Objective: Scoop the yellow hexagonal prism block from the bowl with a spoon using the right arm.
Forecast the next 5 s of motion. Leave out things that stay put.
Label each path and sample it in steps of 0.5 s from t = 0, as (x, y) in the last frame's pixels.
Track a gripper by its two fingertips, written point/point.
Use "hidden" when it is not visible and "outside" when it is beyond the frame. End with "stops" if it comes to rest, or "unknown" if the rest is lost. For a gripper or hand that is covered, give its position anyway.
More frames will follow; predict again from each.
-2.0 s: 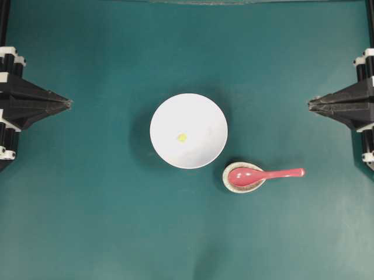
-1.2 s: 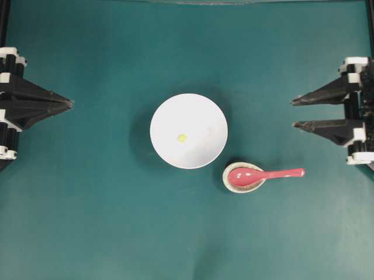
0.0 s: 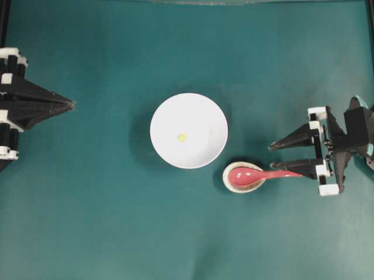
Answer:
red ceramic spoon: (262, 176) (262, 176) (262, 176) (262, 176) (262, 176) (262, 176) (258, 175) (245, 159) (228, 135) (216, 133) (216, 136)
robot's right gripper: (278, 174)/(274, 141) (277, 184)/(273, 153) (275, 188)/(272, 158) (276, 189)/(272, 159) (275, 190)/(271, 159) (274, 185)/(271, 165) (275, 187)/(271, 165) (256, 168)/(254, 145) (237, 137)/(239, 116) (226, 141)/(229, 121) (226, 143)/(228, 124)

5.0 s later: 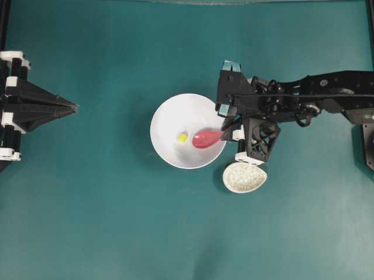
red ceramic spoon: (216, 136) (209, 134) (197, 131) (190, 127) (187, 124) (187, 122) (188, 121) (187, 122) (185, 123) (185, 124) (201, 113)
yellow hexagonal block: (182, 138) (181, 137) (170, 134) (163, 129) (160, 126) (158, 124) (157, 123) (158, 124) (160, 125) (165, 125) (175, 115)
robot's right gripper: (226, 143)/(228, 124) (218, 142)/(220, 123) (202, 138)/(205, 119) (195, 134)/(198, 114) (192, 132)/(195, 113) (196, 129)/(199, 109) (196, 129)/(200, 109) (196, 129)/(199, 109) (193, 131)/(196, 111) (193, 131)/(196, 111) (209, 123)/(213, 102)

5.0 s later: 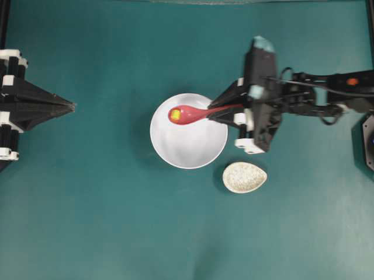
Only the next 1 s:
red ceramic spoon: (201, 113) (212, 107) (223, 101)
yellow hexagonal block: (175, 115) (188, 108) (201, 101)
robot's right gripper: (210, 123)/(213, 101) (238, 111)/(240, 88) (238, 111)/(240, 88)

